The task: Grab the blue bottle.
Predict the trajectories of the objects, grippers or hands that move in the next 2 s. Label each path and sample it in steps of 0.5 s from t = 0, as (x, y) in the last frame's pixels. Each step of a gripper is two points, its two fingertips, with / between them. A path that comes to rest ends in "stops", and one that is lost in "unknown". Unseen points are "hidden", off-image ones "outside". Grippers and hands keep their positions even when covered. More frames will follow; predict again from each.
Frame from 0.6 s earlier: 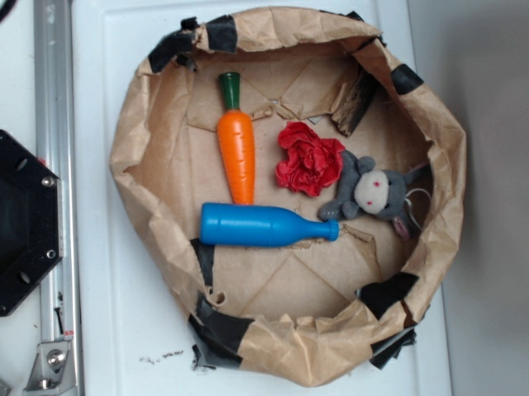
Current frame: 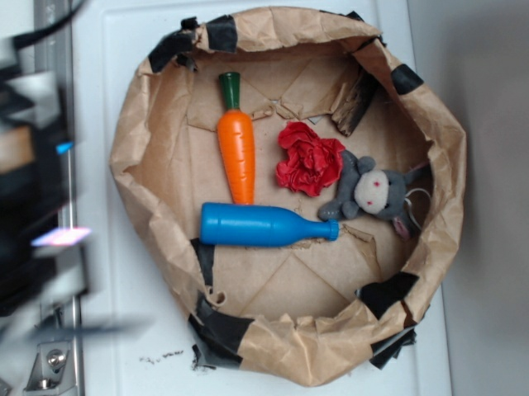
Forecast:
blue plastic bottle: (264, 226) (264, 226) (261, 239) (258, 256) (269, 229)
orange toy carrot: (236, 142) (236, 142) (235, 144) (231, 148) (226, 148)
black robot gripper: outside (229, 142)/(212, 228) (279, 190)/(260, 260) (251, 230)/(241, 279) (255, 204)/(250, 254)

